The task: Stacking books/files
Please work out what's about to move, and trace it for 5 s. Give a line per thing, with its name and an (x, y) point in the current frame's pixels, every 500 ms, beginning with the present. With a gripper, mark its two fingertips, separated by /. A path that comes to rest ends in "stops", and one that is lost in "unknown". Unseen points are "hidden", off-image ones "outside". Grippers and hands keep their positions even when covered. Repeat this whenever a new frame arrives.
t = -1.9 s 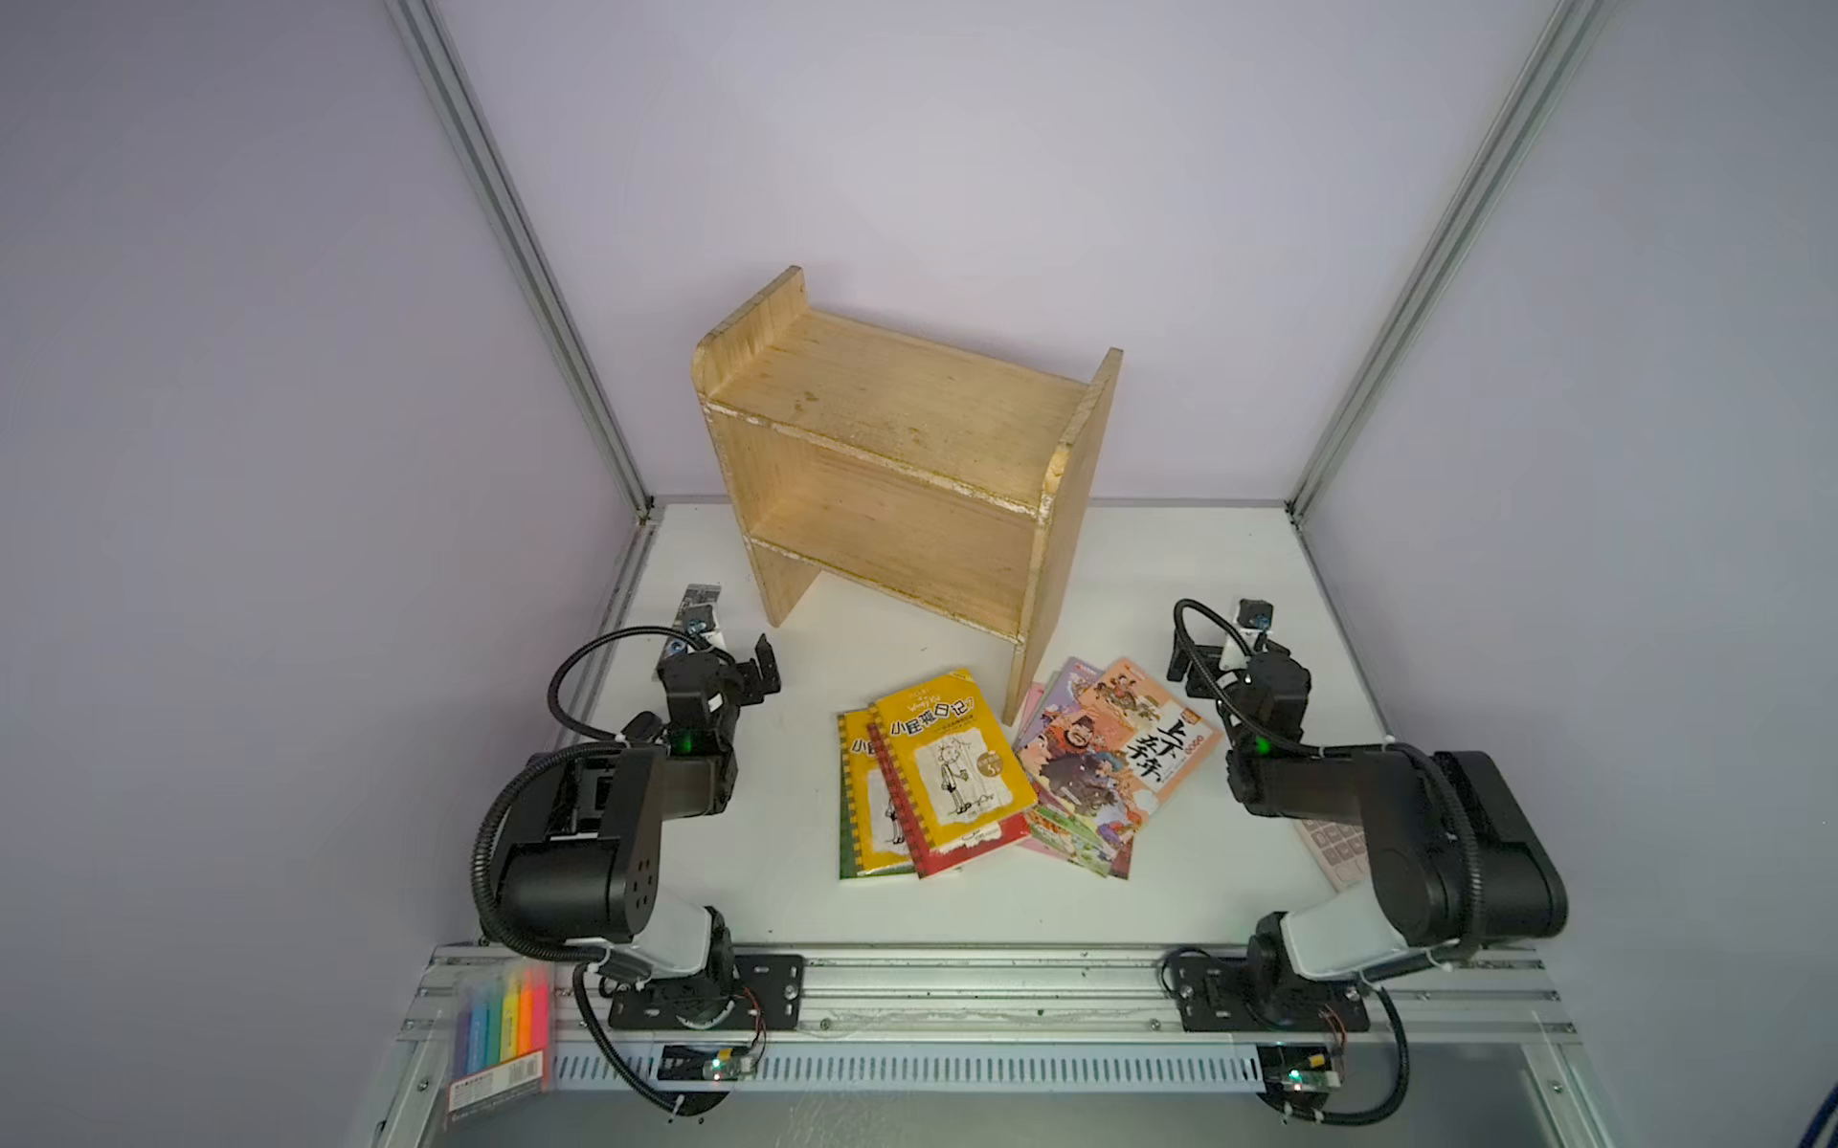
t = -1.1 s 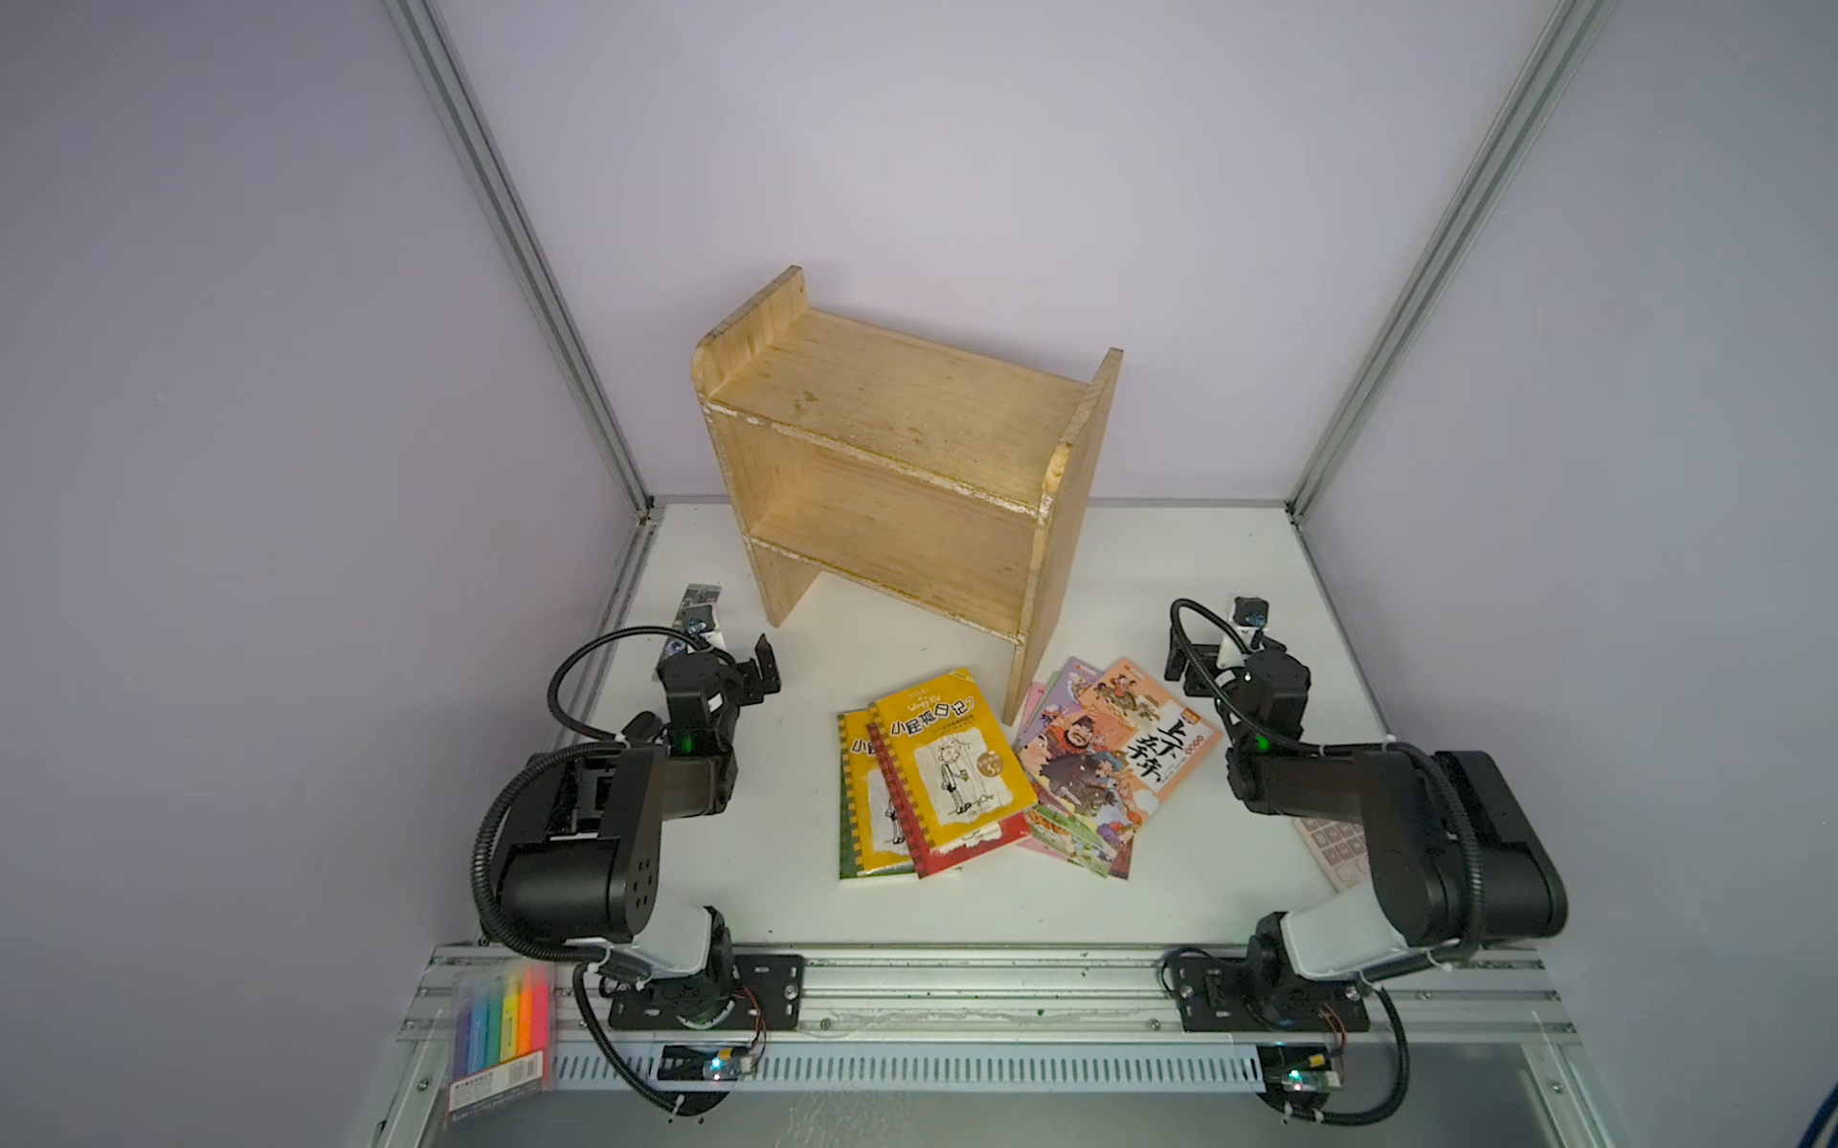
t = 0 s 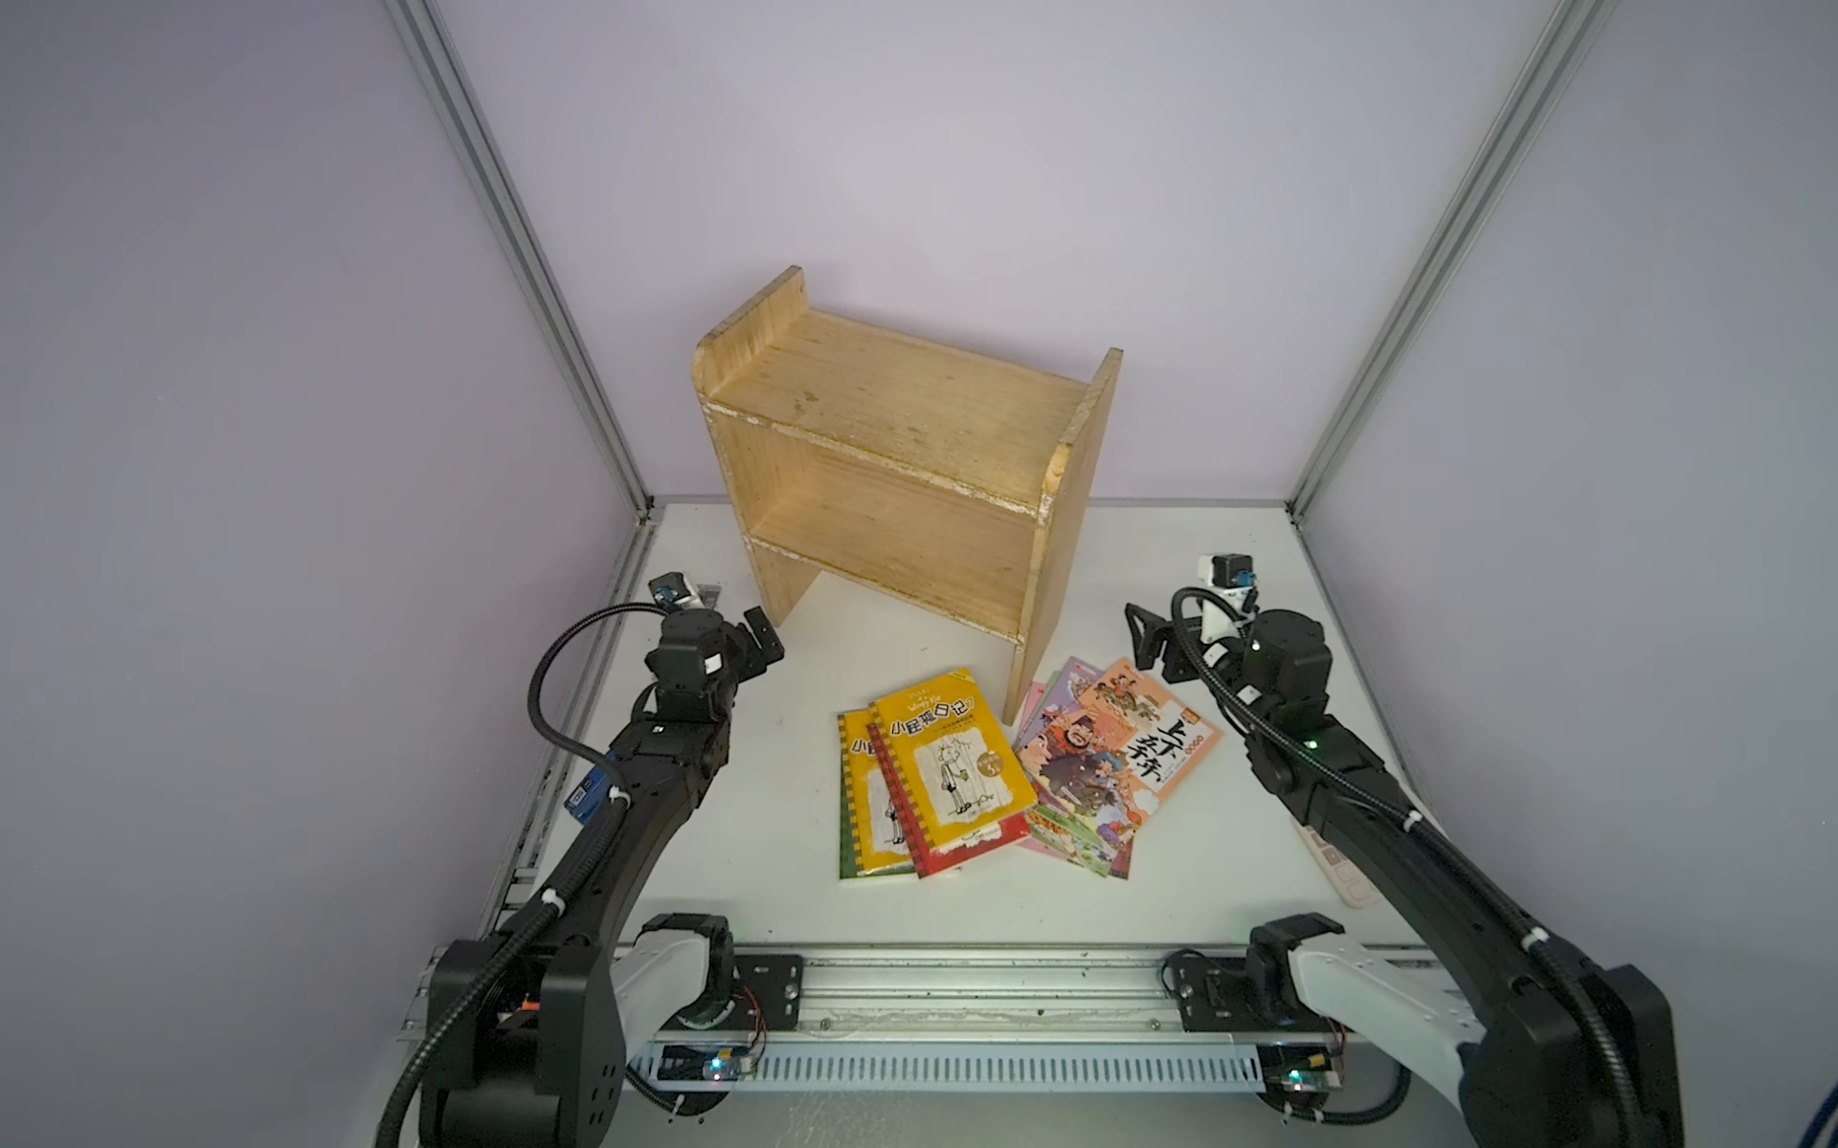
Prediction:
wooden bookshelf: (908, 479) (908, 479) (905, 471) (951, 462) (981, 454) stops
robot's left gripper: (690, 642)/(760, 613) (714, 670)/(778, 636) (713, 648)/(776, 613) (705, 649)/(770, 613) (750, 625)/(815, 604) (812, 684)/(873, 664) (849, 734)/(903, 708) (847, 744)/(899, 716) (830, 746)/(874, 716) (835, 744)/(868, 719) (836, 738)/(855, 723)
robot's right gripper: (1123, 611)/(1191, 601) (1018, 676)/(1070, 642) (1009, 629)/(1072, 612) (1079, 595)/(1147, 599) (1110, 574)/(1177, 582) (1052, 622)/(1111, 614) (978, 713)/(1013, 702) (950, 740)/(978, 730) (925, 724)/(952, 712) (905, 717)/(933, 702) (913, 706)/(953, 685)

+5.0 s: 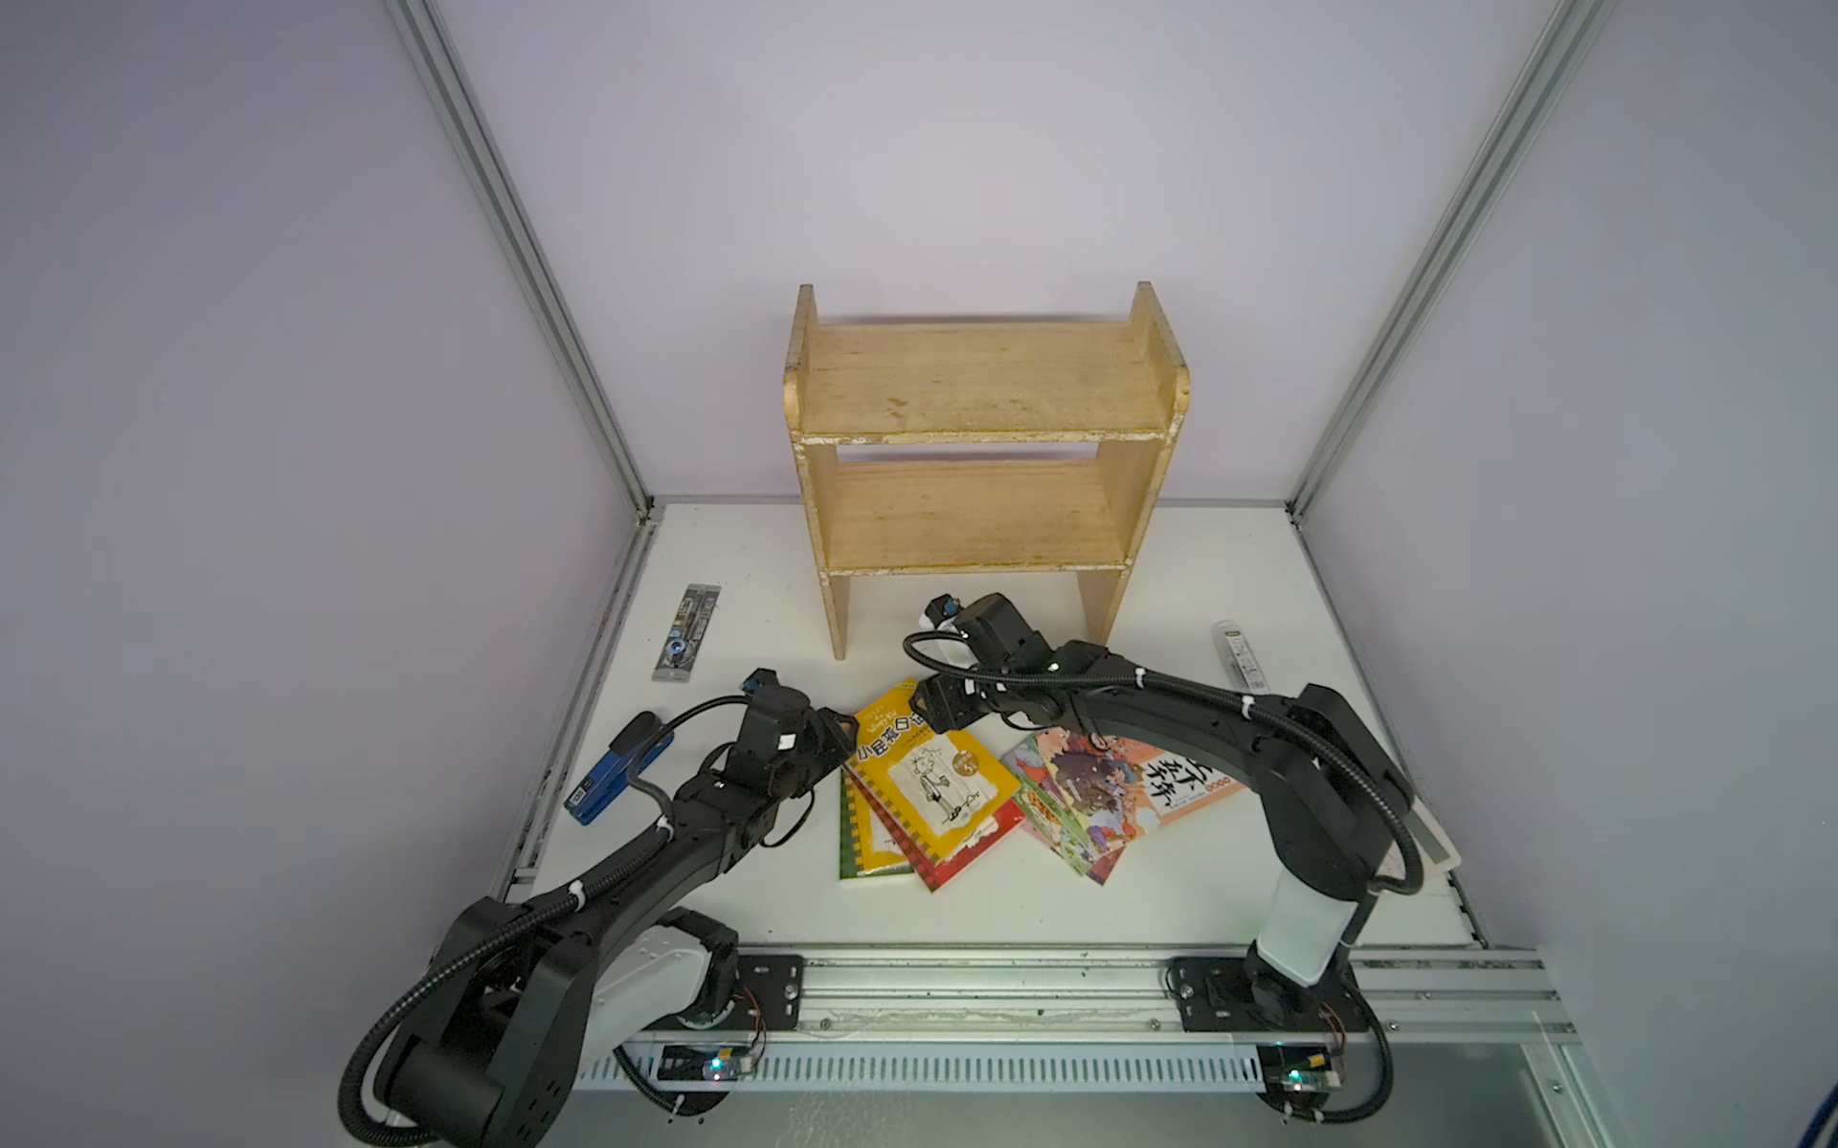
yellow cartoon book: (928, 766) (931, 764) (935, 762) (940, 742) (947, 693) (951, 610) (951, 512) (951, 413) (944, 389) stops
robot's left gripper: (836, 738)/(855, 723) (842, 727)/(855, 718) (858, 713)/(873, 705) (881, 692)/(886, 689) (883, 613)/(888, 611) (883, 562)/(888, 562) (849, 465)/(854, 462) (837, 379)/(841, 373) (831, 366)/(837, 358) (829, 371)/(834, 363) (815, 379)/(820, 369)
robot's right gripper: (913, 706)/(953, 685) (948, 754)/(984, 742) (931, 748)/(962, 735) (936, 721)/(971, 703) (966, 651)/(1014, 612) (1019, 556)/(1089, 510) (1022, 518)/(1098, 472) (993, 470)/(1070, 419) (945, 456)/(1013, 395) stops

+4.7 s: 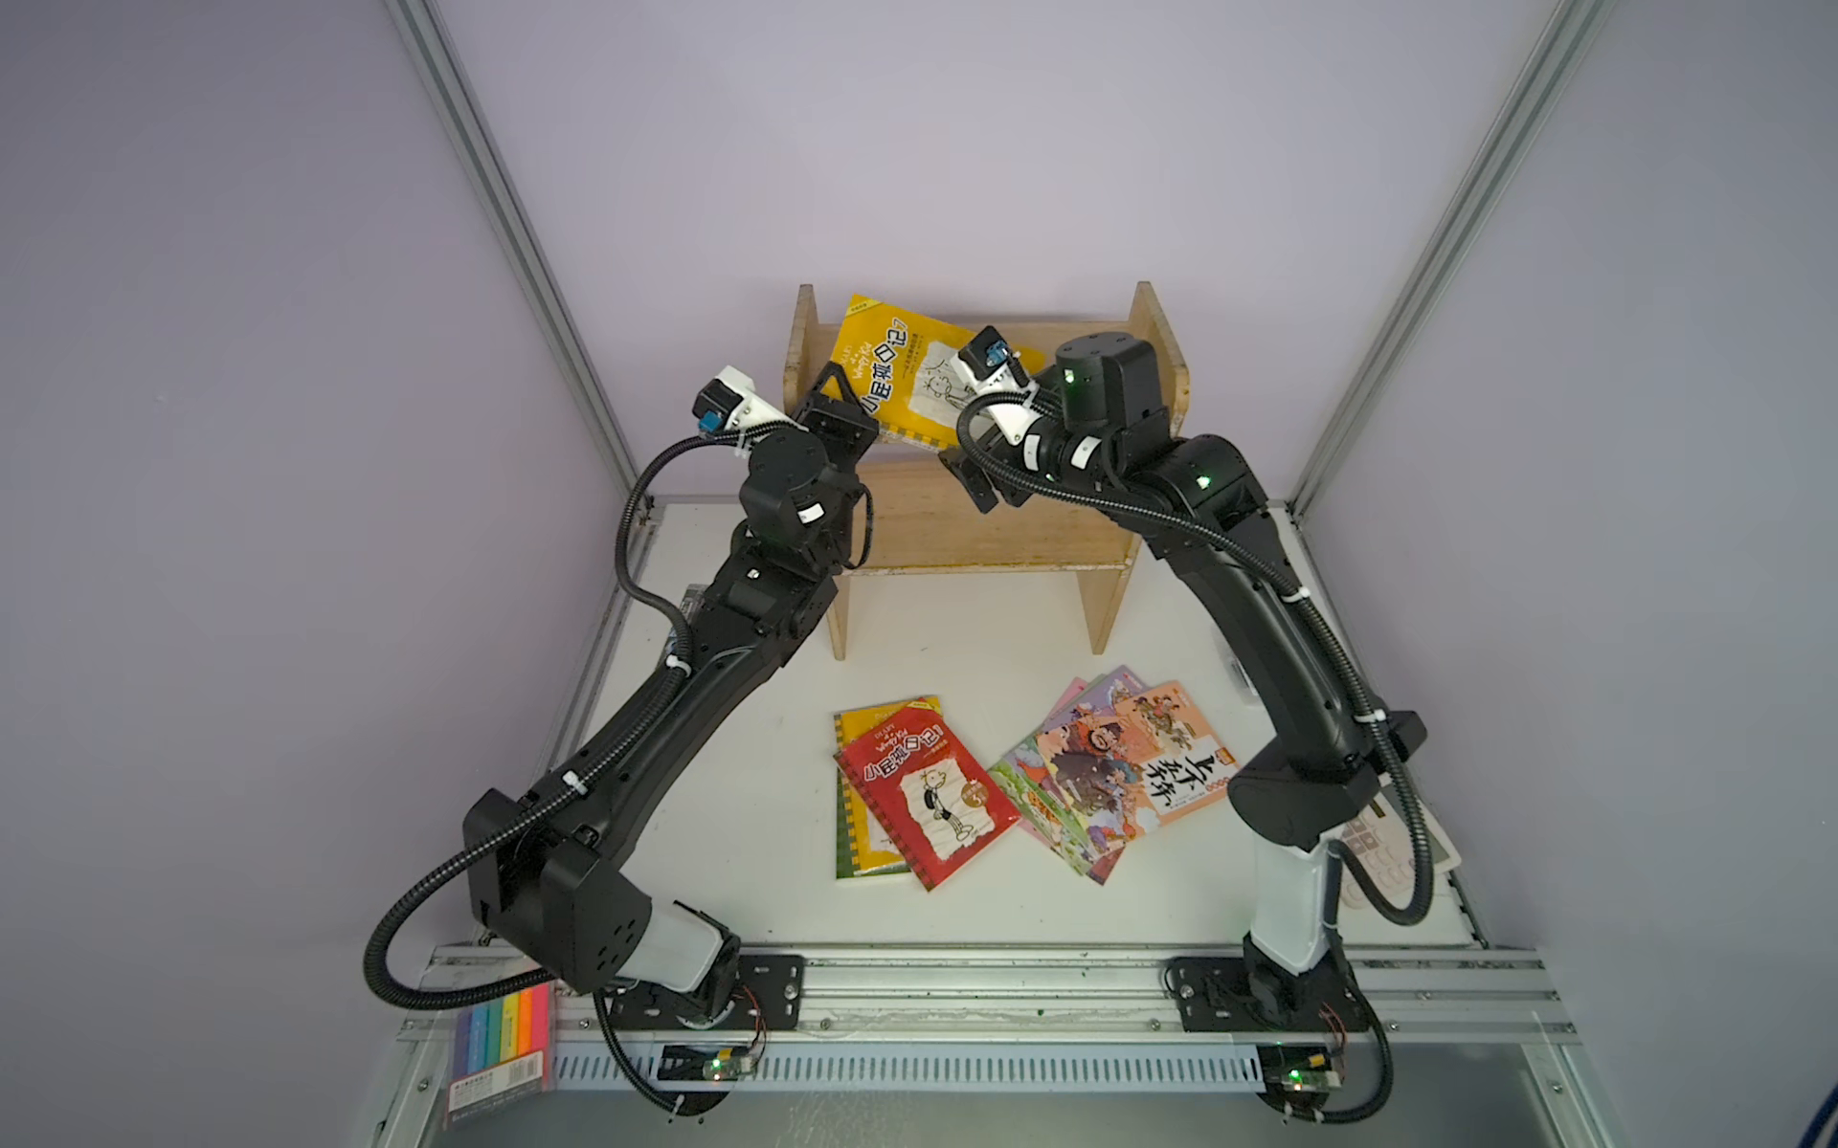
robot's left gripper: (822, 375)/(827, 367) (814, 392)/(830, 366) (808, 407)/(841, 357) (780, 445)/(836, 396) (702, 526)/(776, 484) (709, 548)/(782, 507) (723, 555)/(794, 517) (728, 579)/(795, 540) (748, 628)/(812, 592) (806, 681)/(865, 650) (835, 706)/(896, 681)
robot's right gripper: (947, 454)/(1011, 394) (957, 439)/(1022, 383) (949, 440)/(1014, 384) (930, 449)/(990, 391) (900, 454)/(955, 391) (883, 424)/(943, 364) (886, 417)/(949, 356) (953, 420)/(1026, 367) (993, 562)/(1059, 514) (991, 683)/(1044, 661) (994, 749)/(1040, 734)

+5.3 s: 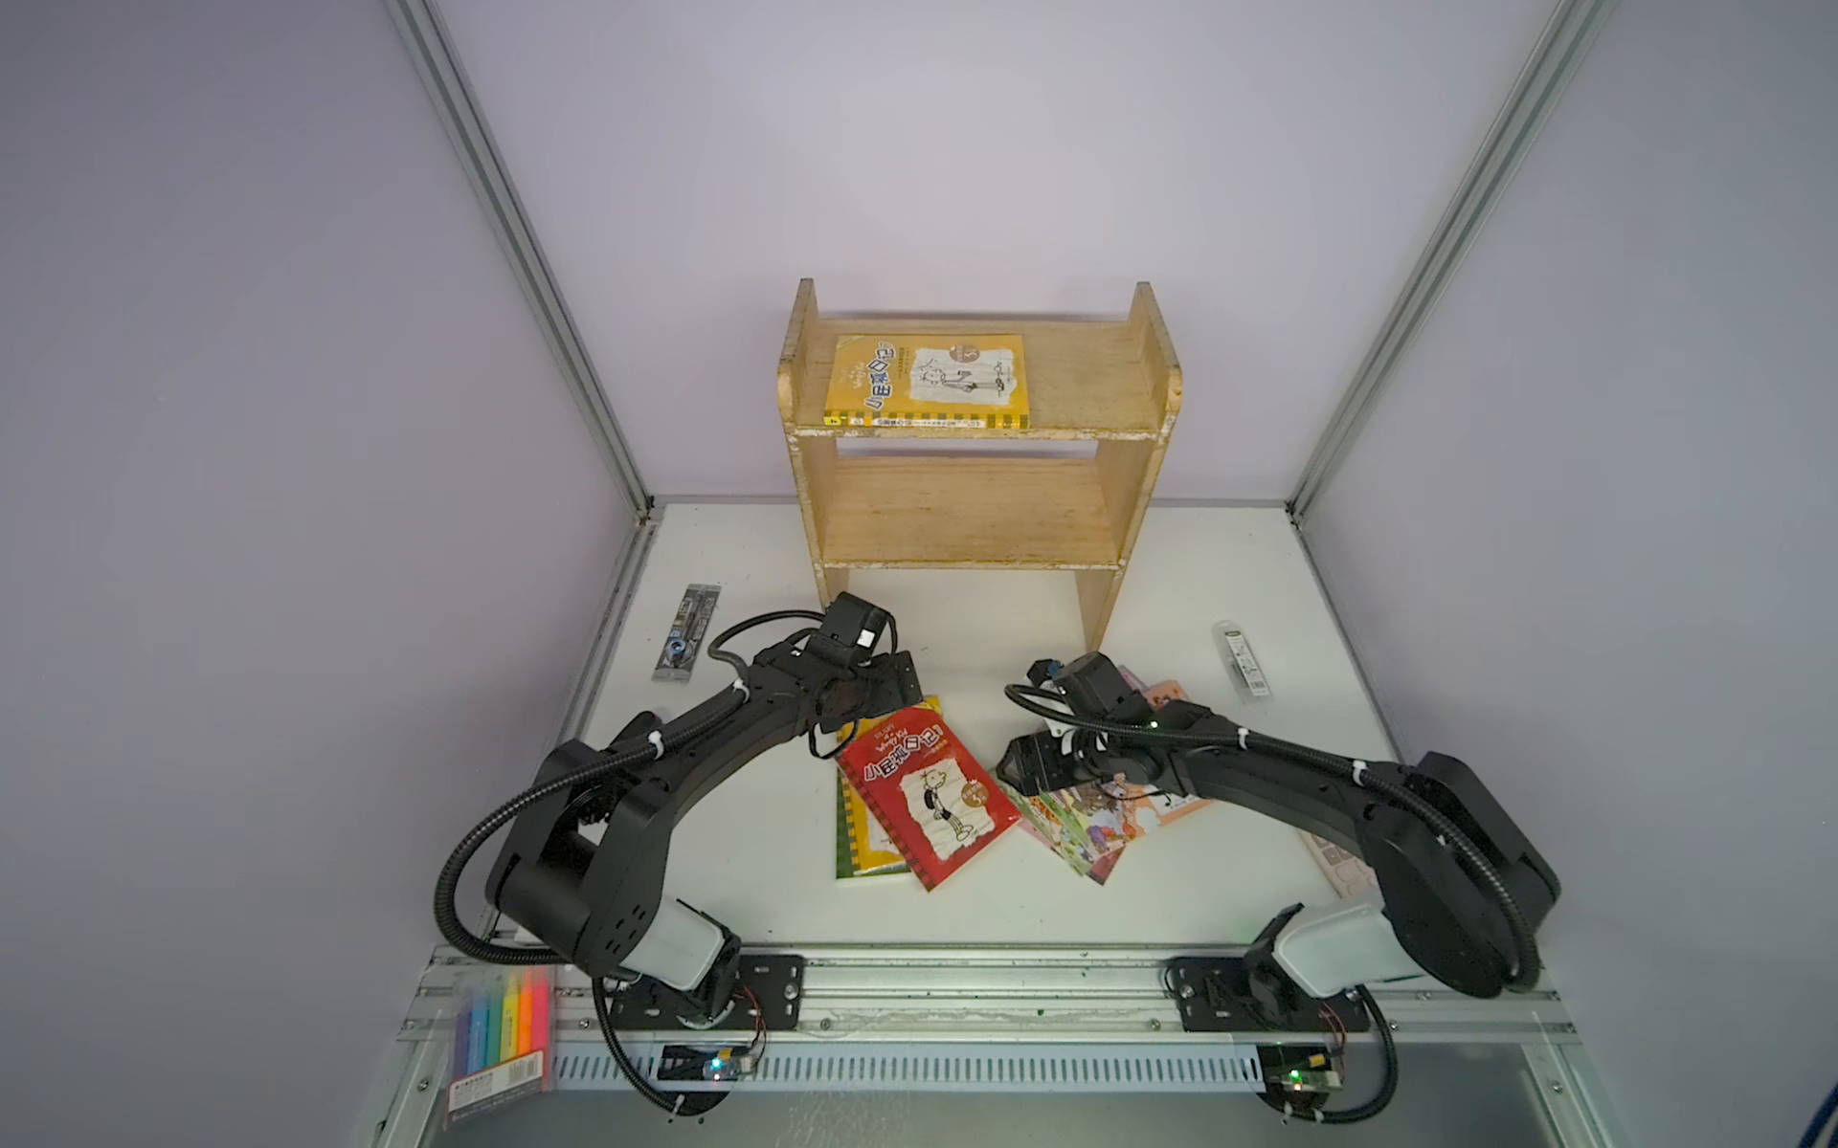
red cartoon book: (928, 795) (928, 795) (926, 793) (920, 784) (913, 752) (922, 700) (922, 620) (899, 577) (885, 571) (873, 571) (887, 551)
robot's left gripper: (854, 707)/(914, 687) (859, 725)/(919, 707) (858, 729)/(918, 711) (849, 730)/(910, 713) (831, 717)/(890, 697) (812, 694)/(870, 678) (811, 678)/(872, 670) (831, 662)/(883, 664) (843, 626)/(878, 642) (859, 587)/(877, 600) (864, 579)/(868, 583)
robot's right gripper: (1000, 775)/(1045, 764) (1002, 807)/(1041, 803) (989, 826)/(1012, 827) (985, 791)/(991, 792) (980, 739)/(987, 737) (983, 690)/(989, 683) (996, 621)/(1002, 613) (990, 581)/(996, 571) (980, 573)/(986, 563) (968, 573)/(973, 564) (968, 556)/(975, 546)

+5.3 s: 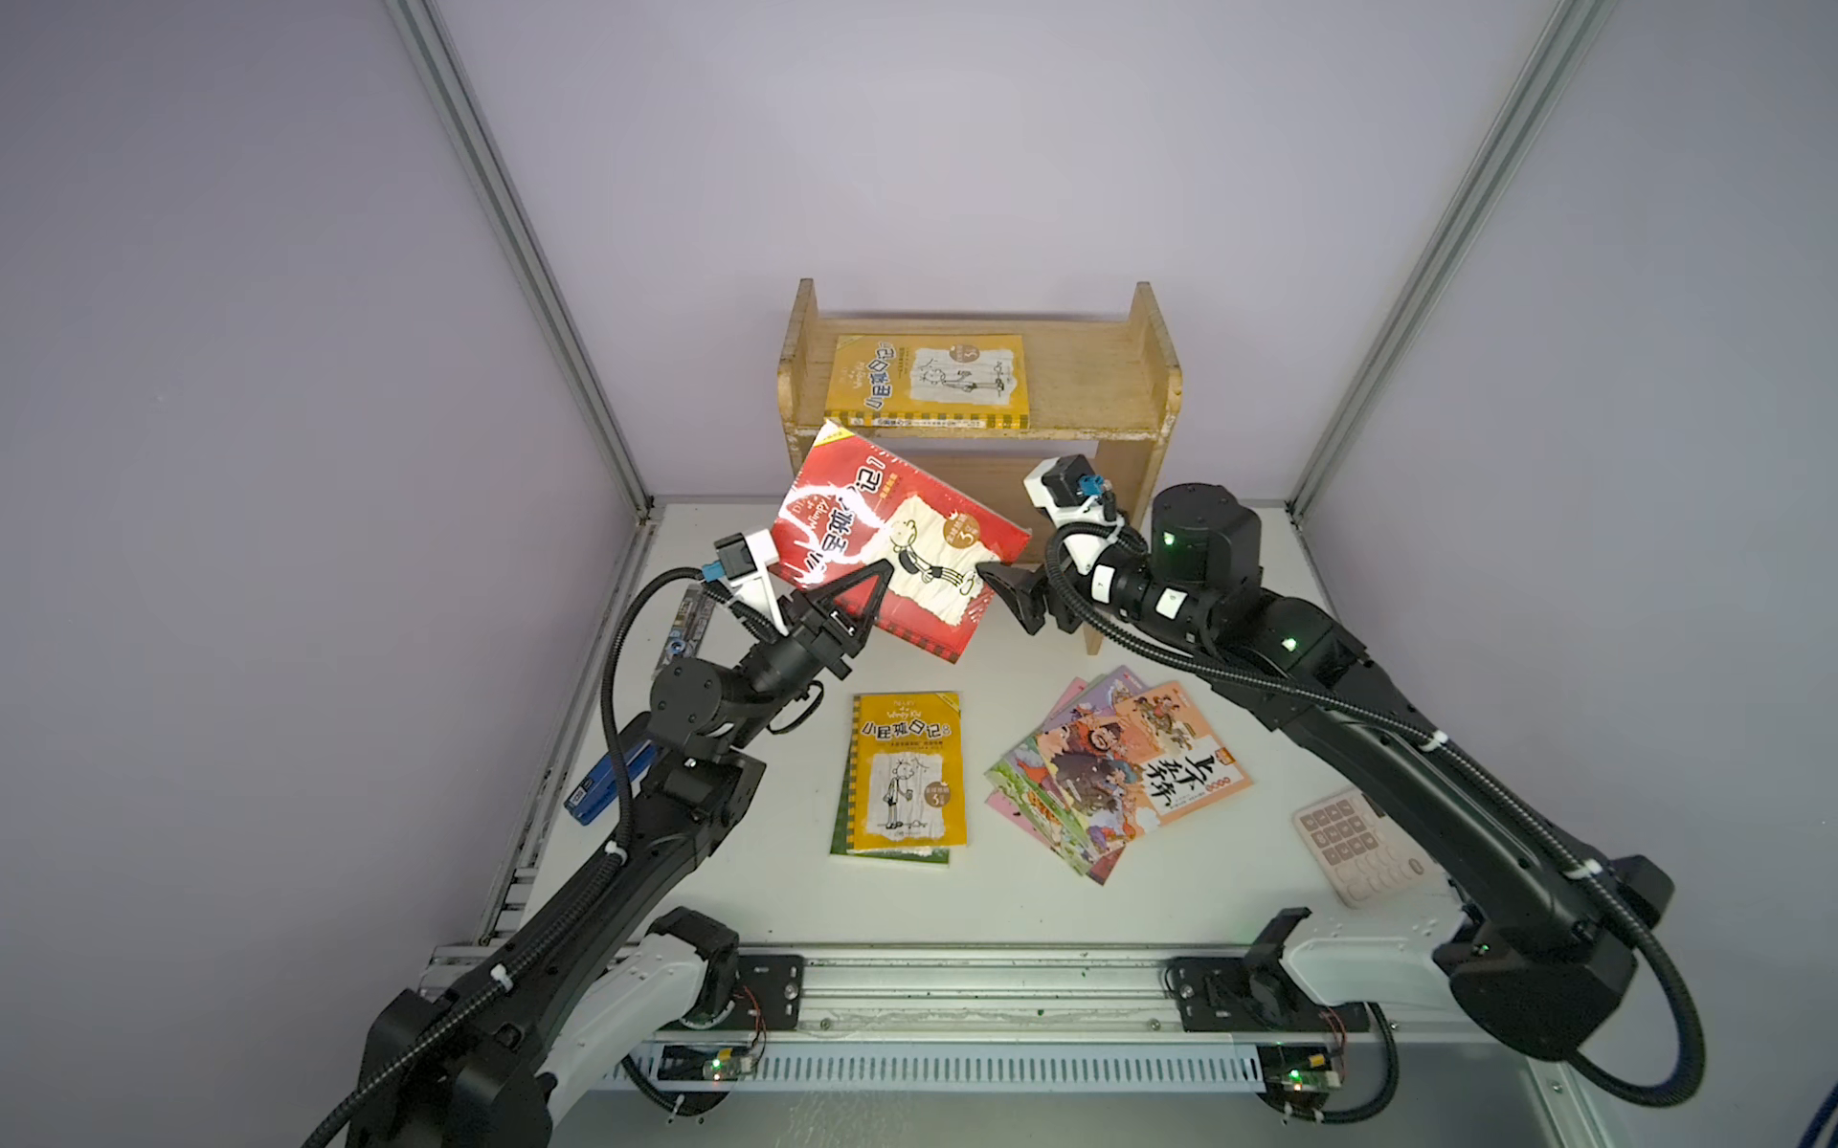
red cartoon book: (896, 540) (921, 436) (932, 373) (926, 354) (930, 351) (924, 358) (917, 367) stops
robot's left gripper: (880, 557)/(885, 561) (909, 441)/(918, 441) (917, 396)/(928, 389) (928, 372)/(938, 363) (926, 368)/(934, 358) (920, 373)/(927, 363) (913, 385)/(932, 353) (899, 416)/(937, 371) (825, 475)/(873, 434) (794, 484)/(863, 486) (839, 477)/(884, 486)
robot's right gripper: (981, 567)/(1040, 507) (1009, 595)/(1072, 539) (1027, 558)/(1100, 502) (1021, 476)/(1103, 411) (1004, 400)/(1088, 343) (969, 332)/(1006, 310) (963, 363)/(990, 348) stops

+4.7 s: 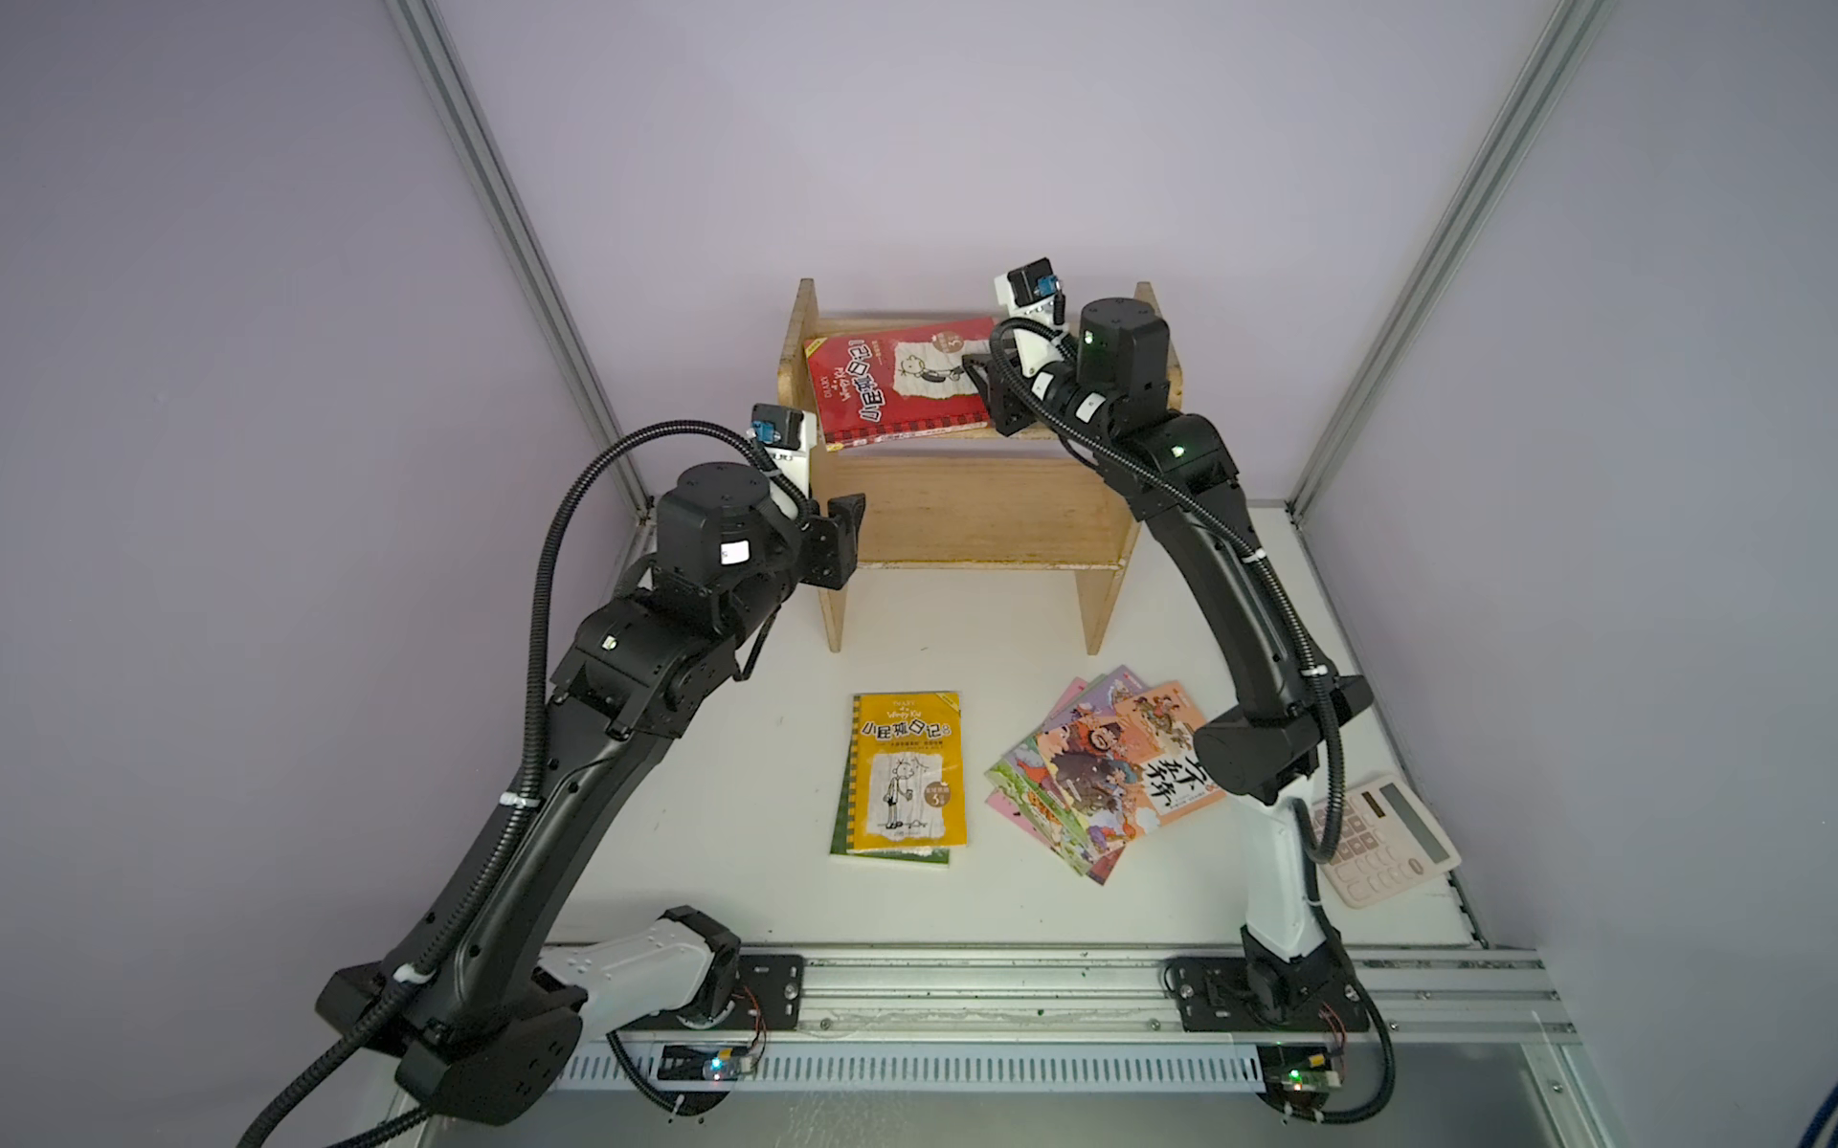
robot's left gripper: (814, 490)/(865, 499) (836, 463)/(881, 471) (844, 433)/(887, 440) (850, 424)/(892, 431) (841, 440)/(884, 448) (785, 439)/(830, 442) (789, 441)/(833, 442) (822, 434)/(865, 436) (839, 429)/(881, 432) (845, 420)/(887, 423) (828, 417)/(872, 420)
robot's right gripper: (967, 361)/(995, 348) (973, 367)/(1004, 352) (976, 380)/(1027, 353) (976, 400)/(1040, 355) (975, 424)/(1037, 370) (981, 417)/(1047, 368) (975, 416)/(1040, 369) (1022, 364)/(1048, 356) (1046, 362)/(1048, 362) (1027, 389)/(1029, 389) (1011, 396)/(1013, 395)

